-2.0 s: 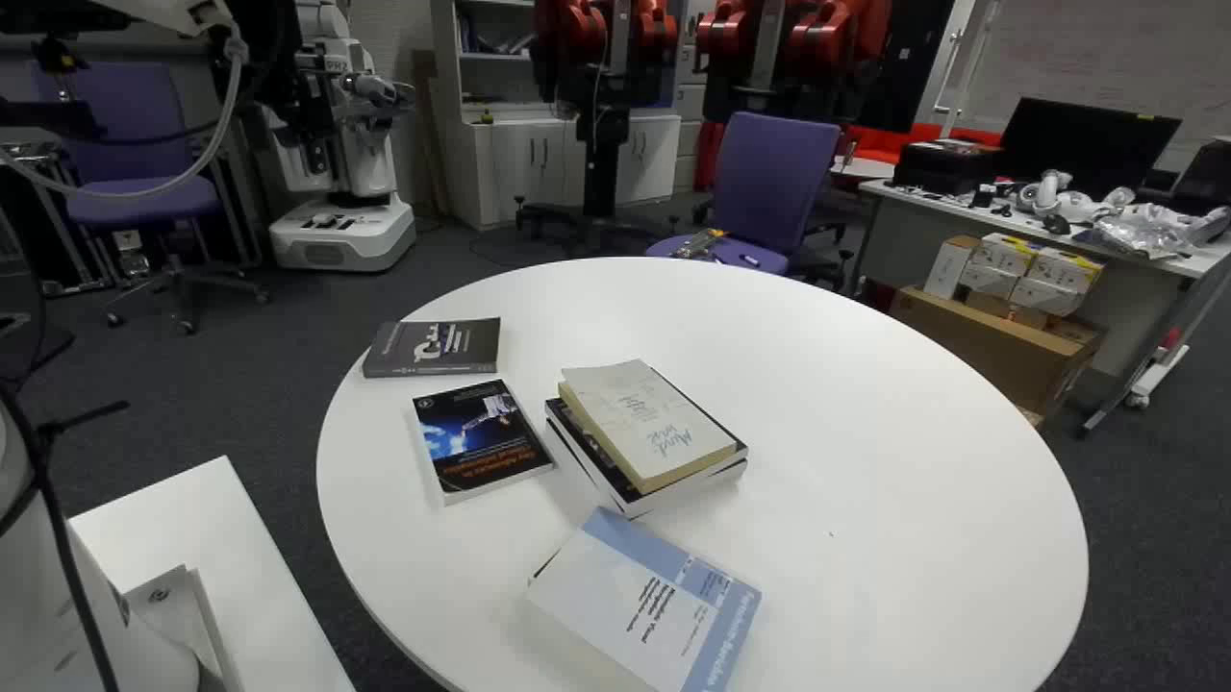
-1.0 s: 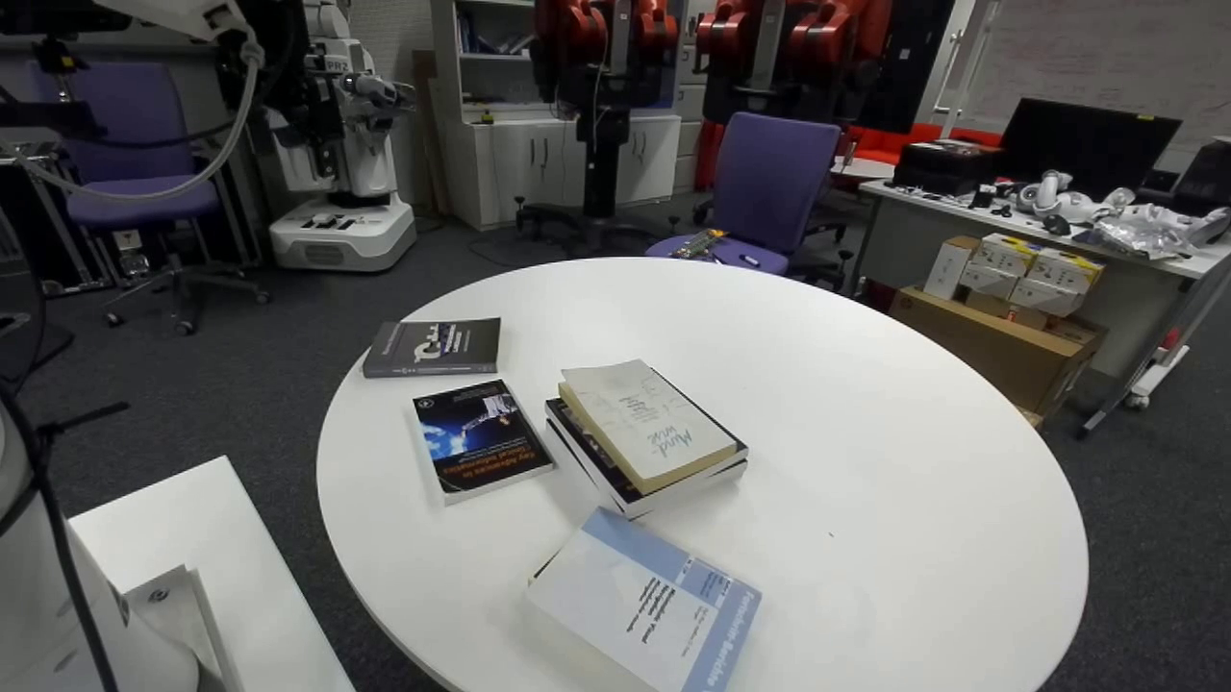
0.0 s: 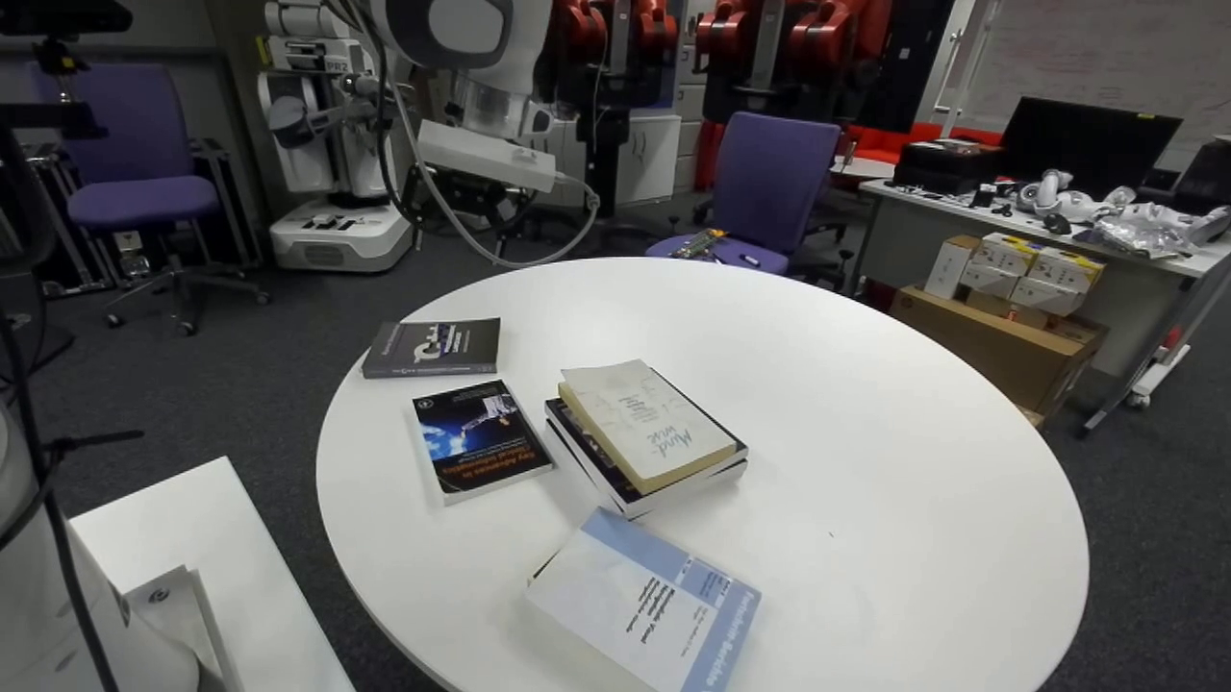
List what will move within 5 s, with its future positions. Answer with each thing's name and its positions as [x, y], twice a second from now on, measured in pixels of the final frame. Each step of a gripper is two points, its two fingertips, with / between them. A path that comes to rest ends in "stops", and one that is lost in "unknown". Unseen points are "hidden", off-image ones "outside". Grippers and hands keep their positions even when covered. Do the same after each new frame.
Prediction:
gripper: [495, 262]/[426, 249] [497, 262]/[430, 249] [497, 264]/[430, 251] [547, 298]/[488, 284] [544, 314]/[498, 301] [524, 316]/[481, 304] [526, 317]/[483, 306] [509, 345]/[467, 332] [501, 351]/[460, 338] [496, 356]/[459, 347] [483, 357]/[468, 354]

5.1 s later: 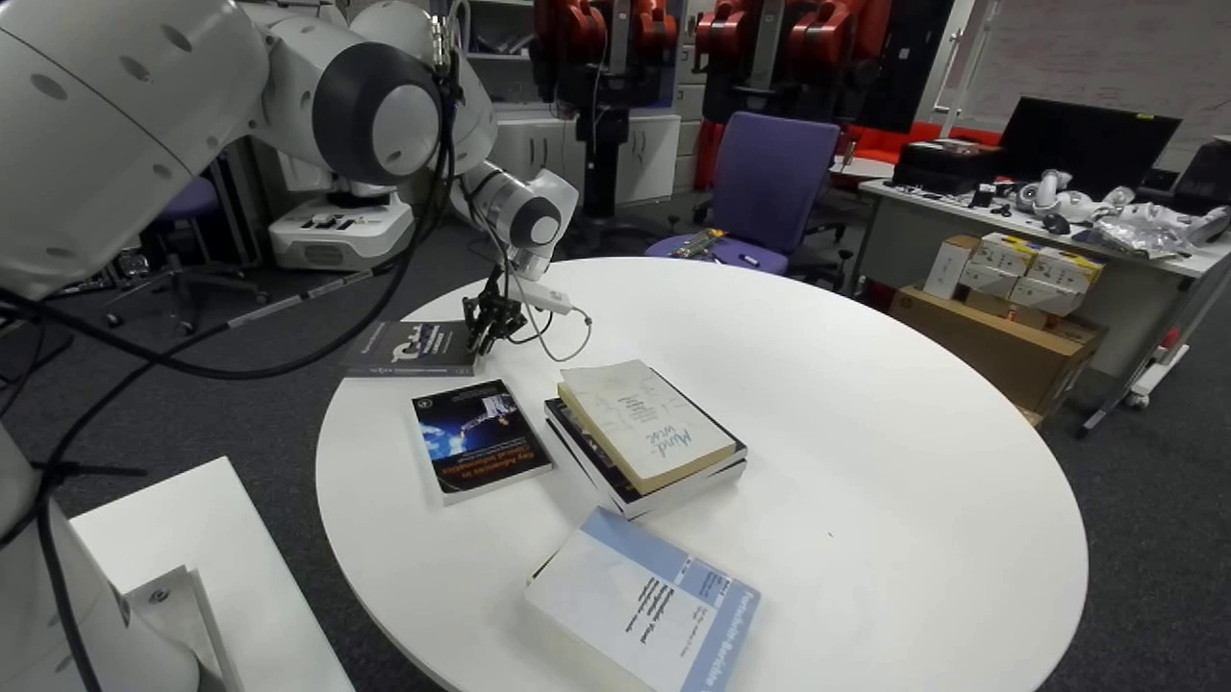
gripper: [482, 354]/[472, 352] [472, 343]/[472, 343] [470, 338]/[470, 338] [478, 339]/[460, 335] [498, 326]/[460, 318] [481, 328]/[445, 317] [468, 314]/[433, 299] [473, 311]/[439, 294] [470, 325]/[436, 308] [465, 325]/[431, 308] [455, 311]/[424, 292]

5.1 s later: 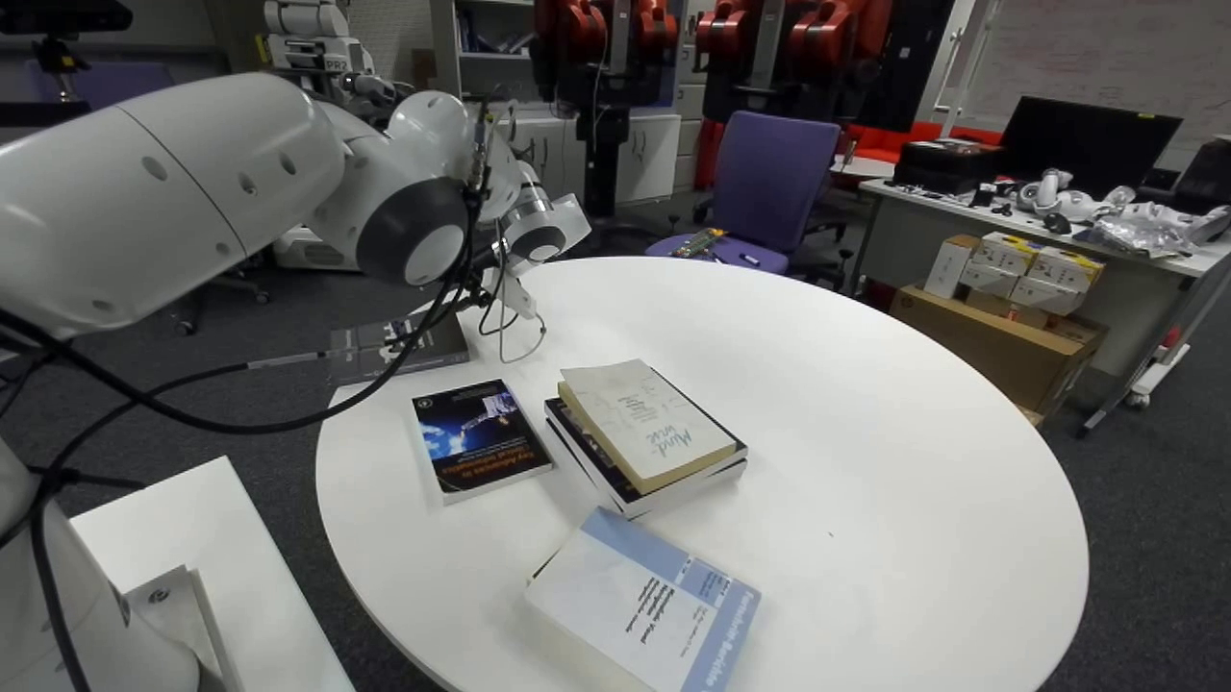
dark grey paperback book: [398, 346] [398, 346] [396, 342] [395, 340] [393, 341] [392, 344] [411, 342] [453, 320] [498, 299] [516, 273] [529, 248]
gripper: [454, 310]/[423, 290] [451, 309]/[422, 288] [438, 324]/[410, 300] [437, 337]/[414, 318] [431, 336]/[423, 330] [423, 341]/[423, 340] [442, 320]/[441, 320] [468, 282]/[467, 281] [516, 258]/[515, 258] [534, 233]/[533, 233] [542, 212]/[541, 212]

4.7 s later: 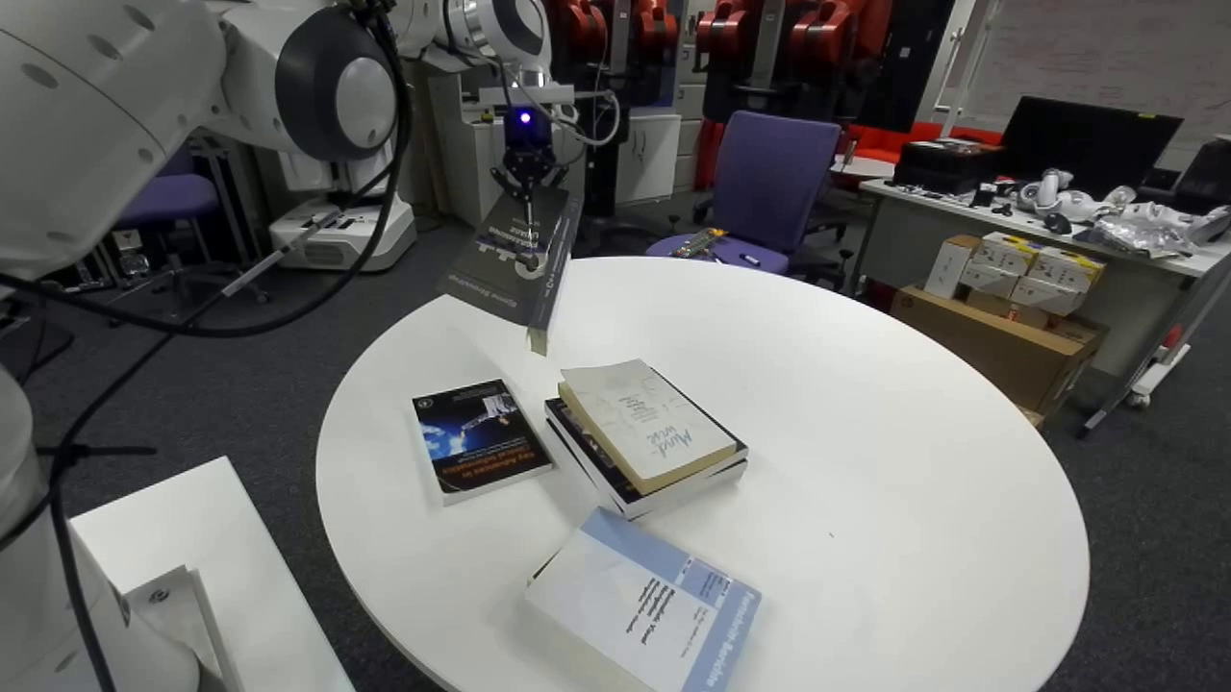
dark grey paperback book: [516, 263] [535, 240] [585, 238] [573, 246] [542, 252] [550, 254] [555, 248] [583, 239] [616, 232] [622, 233] [587, 249]
gripper: [537, 228]/[536, 228] [546, 203]/[545, 203] [565, 194]/[565, 194] [584, 202]/[583, 202] [571, 206]/[571, 206] [558, 216]/[558, 216] [567, 200]/[567, 199] [593, 175]/[593, 175] [646, 174]/[646, 174] [644, 162]/[644, 162] [596, 128]/[596, 129]

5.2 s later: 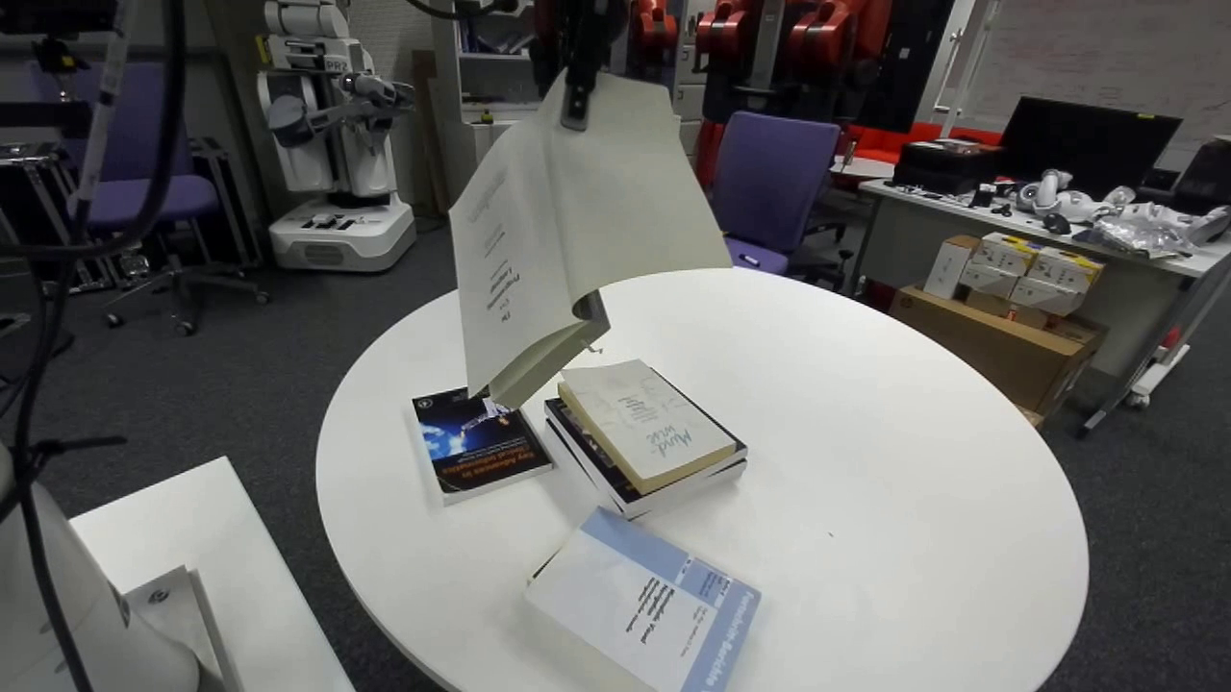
dark grey paperback book: [564, 259] [600, 297] [617, 328] [641, 344] [648, 341] [632, 339] [627, 351] [619, 350] [597, 324] [575, 298] [564, 283]
gripper: [579, 130]/[579, 131] [595, 181]/[594, 182] [627, 223]/[626, 224] [649, 241]/[648, 242] [655, 239]/[655, 240] [644, 240]/[643, 241] [640, 265]/[639, 265] [634, 260]/[633, 261] [614, 232]/[613, 233] [584, 204]/[583, 205] [578, 182]/[577, 183]

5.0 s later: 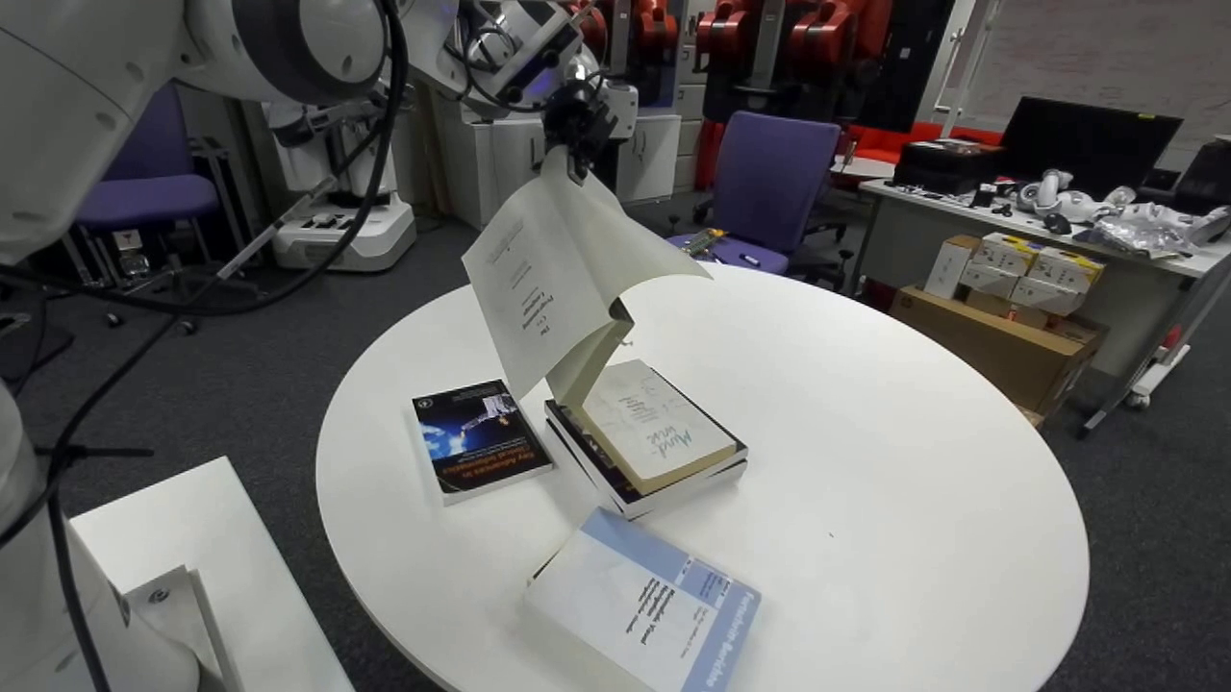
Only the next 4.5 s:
dark grey paperback book: [564, 283] [585, 311] [580, 350] [604, 384] [630, 397] [647, 393] [654, 386] [671, 381] [679, 382] [670, 393]
gripper: [578, 182]/[577, 183] [591, 204]/[591, 204] [590, 247]/[589, 247] [615, 288]/[614, 288] [641, 309]/[640, 309] [668, 306]/[667, 306] [673, 295]/[672, 295] [686, 286]/[686, 287] [690, 291]/[690, 292] [675, 306]/[675, 307]

